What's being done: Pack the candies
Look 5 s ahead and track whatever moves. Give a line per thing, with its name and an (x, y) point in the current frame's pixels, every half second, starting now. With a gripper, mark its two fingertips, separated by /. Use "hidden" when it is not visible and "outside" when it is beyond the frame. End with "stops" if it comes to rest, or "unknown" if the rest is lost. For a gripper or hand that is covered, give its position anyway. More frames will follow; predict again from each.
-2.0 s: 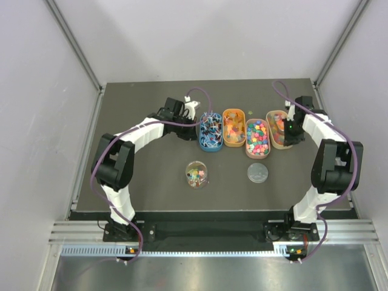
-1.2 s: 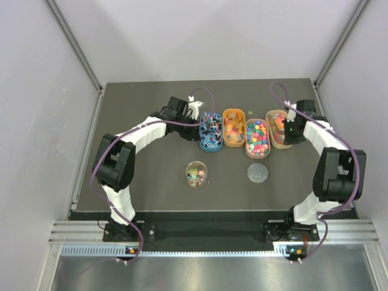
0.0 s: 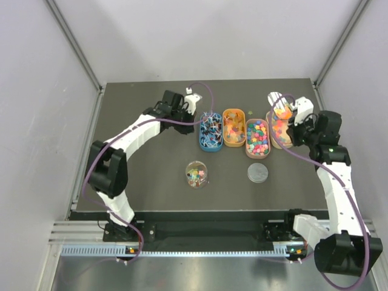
metal scoop: (282, 112) (236, 145) (215, 164) (215, 164) (214, 158) (203, 140) (209, 132) (218, 128) (262, 142) (270, 148) (269, 149)
robot's left gripper: (193, 131)/(193, 131) (167, 133)/(167, 133) (159, 137)/(159, 137) (158, 140)/(158, 140) (169, 137)/(169, 137) (196, 134)/(196, 134) (202, 131)/(202, 131) (203, 127)/(203, 127) (188, 111)/(188, 111) (188, 119)/(188, 119) (185, 121)/(185, 121)
robot's right gripper: (288, 131)/(290, 130) (252, 158)/(252, 157) (237, 167)/(237, 165) (237, 160)/(236, 158) (238, 157)/(238, 155) (224, 140)/(224, 138) (219, 130)/(219, 128) (221, 127)/(222, 126) (272, 147)/(274, 147) (279, 153)/(280, 153) (276, 154)/(277, 154)

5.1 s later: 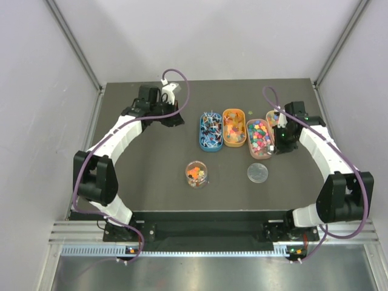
metal scoop: (269, 149) (267, 149) (264, 148) (262, 144) (259, 138) (258, 133) (257, 131) (258, 130) (260, 130) (265, 112) (249, 127)
pink tray of multicolored candies: (259, 139) (259, 138) (258, 137) (258, 137) (258, 136) (258, 134) stops
robot's left gripper: (184, 122)/(184, 122) (182, 124)/(182, 124) (183, 124)/(183, 124) (184, 124)/(184, 124) (184, 126)/(184, 126) (183, 129)/(183, 129) (183, 130)/(183, 130) (183, 128)/(183, 128) (182, 128)/(182, 128) (178, 123)/(178, 123) (174, 130)/(174, 130)
robot's right gripper: (275, 153)/(277, 153) (273, 155)/(275, 155) (270, 160)/(272, 160) (267, 161)/(269, 161) (264, 153)/(265, 153) (262, 149)/(263, 149) (261, 149)/(262, 149) (260, 151)/(261, 151) (262, 154)/(264, 154) (268, 134)/(270, 134) (246, 156)/(247, 154)

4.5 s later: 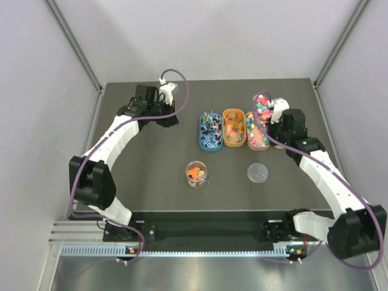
metal scoop: (264, 111) (248, 129) (231, 147) (215, 164) (213, 167) (217, 164) (271, 130) (299, 131) (300, 134) (301, 137) (303, 138)
robot's left gripper: (178, 122)/(178, 122) (173, 130)/(173, 130) (166, 136)/(166, 136) (164, 136)/(164, 136) (165, 139)/(165, 139) (165, 138)/(165, 138) (164, 159)/(164, 159) (167, 165)/(167, 165) (171, 171)/(171, 171) (173, 172)/(173, 172) (185, 181)/(185, 181)
robot's right gripper: (268, 134)/(269, 133) (246, 157)/(247, 156) (234, 168)/(235, 166) (236, 164)/(236, 162) (238, 160)/(238, 158) (242, 157)/(241, 155) (287, 155)/(289, 154) (305, 156)/(306, 156) (303, 156)/(305, 156) (296, 155)/(316, 154) (280, 162)/(296, 150)

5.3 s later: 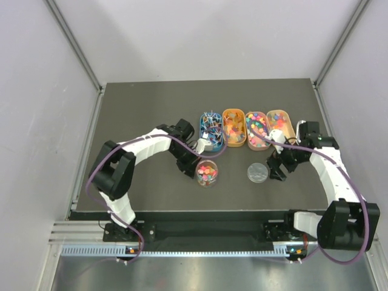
clear round jar: (207, 173) (220, 175) stops
round jar lid: (258, 173) (258, 173) (258, 173) (258, 173) (258, 173) (259, 171) (250, 170) (237, 170) (225, 170) stops
robot's left gripper: (194, 178)/(194, 178) (207, 178)/(207, 178) (199, 167)/(200, 169) (179, 152)/(184, 156) (179, 153)/(184, 156) (180, 154)/(184, 157) (177, 156)/(182, 159) (176, 151)/(181, 154) stops
robot's right gripper: (270, 177)/(280, 162) (263, 182)/(267, 164) (262, 183)/(262, 164) (261, 181)/(258, 162) (260, 182)/(255, 164) (260, 180)/(256, 163) (255, 163)/(251, 142) (231, 177)/(222, 159) (226, 179)/(217, 161) stops

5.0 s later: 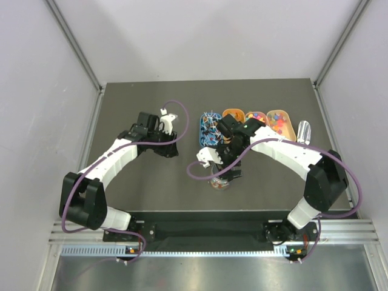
robot's right gripper: (227, 180)/(219, 162) (227, 182)/(219, 165) (226, 181)/(218, 163) (225, 181)/(217, 162) (224, 181)/(217, 161) (223, 183)/(215, 163) (221, 182)/(214, 162) (219, 174)/(219, 174) (221, 170)/(220, 170) (216, 166)/(216, 166) (222, 163)/(222, 163)

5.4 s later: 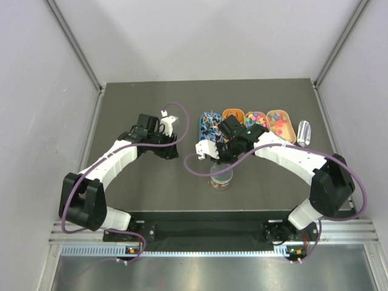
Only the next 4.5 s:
clear round jar: (221, 176) (221, 176) (221, 175) (227, 175) (230, 177) stops
round jar lid: (221, 172) (221, 172) (222, 172) (228, 171) (231, 172) stops
robot's left gripper: (173, 154)/(178, 156) (179, 162)/(183, 176) (206, 177)/(206, 191) (220, 173)/(221, 188) (222, 175)/(225, 194) (229, 171)/(232, 187) stops
robot's right gripper: (221, 162)/(221, 162) (237, 164)/(242, 140) (240, 173)/(244, 149) (244, 178)/(244, 155) (242, 182)/(235, 161) (243, 181)/(236, 159) (240, 176)/(232, 156) (241, 178)/(229, 159) (240, 179)/(227, 162) (238, 178)/(227, 162)

